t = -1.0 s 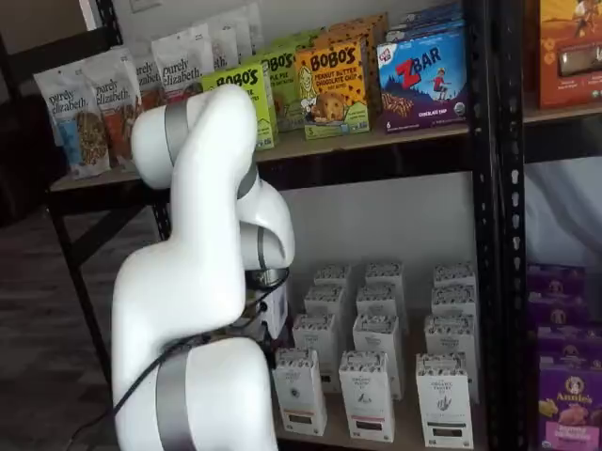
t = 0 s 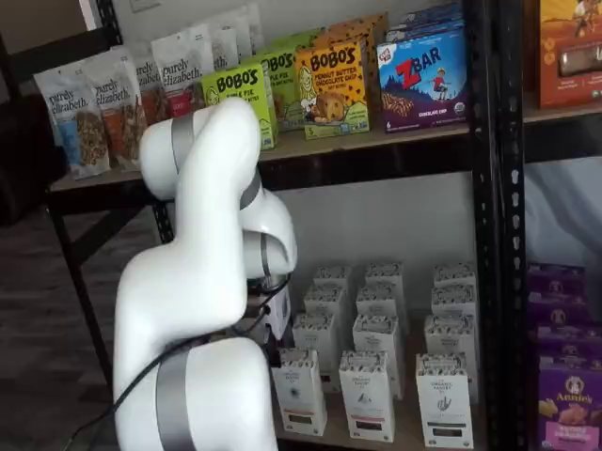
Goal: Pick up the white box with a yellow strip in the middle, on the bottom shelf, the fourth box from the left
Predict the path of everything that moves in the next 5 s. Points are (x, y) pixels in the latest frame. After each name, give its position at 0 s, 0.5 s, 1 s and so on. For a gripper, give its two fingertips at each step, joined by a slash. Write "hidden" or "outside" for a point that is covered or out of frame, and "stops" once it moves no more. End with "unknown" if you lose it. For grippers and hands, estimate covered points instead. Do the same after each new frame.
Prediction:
gripper: (276, 357)/(285, 330) (284, 358)/(293, 331) (290, 358)/(298, 332) (296, 363)/(304, 337) (299, 367)/(307, 342) (298, 371)/(306, 346) (298, 372)/(305, 348) (299, 372)/(306, 351) (299, 371)/(304, 355) (297, 372)/(302, 356) (290, 368)/(295, 352)

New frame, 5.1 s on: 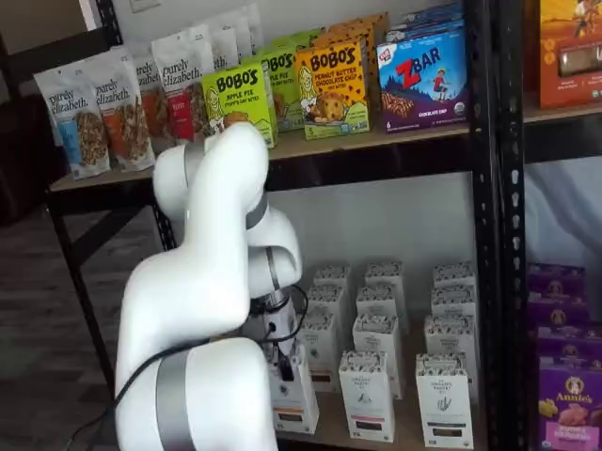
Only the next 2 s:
white box with yellow strip: (290, 390) (283, 392) (283, 389) (285, 382) (287, 375)
gripper: (288, 368)/(293, 352) (279, 369)/(285, 353) (276, 367)/(282, 350) (274, 359)/(280, 341) (276, 350)/(282, 332)

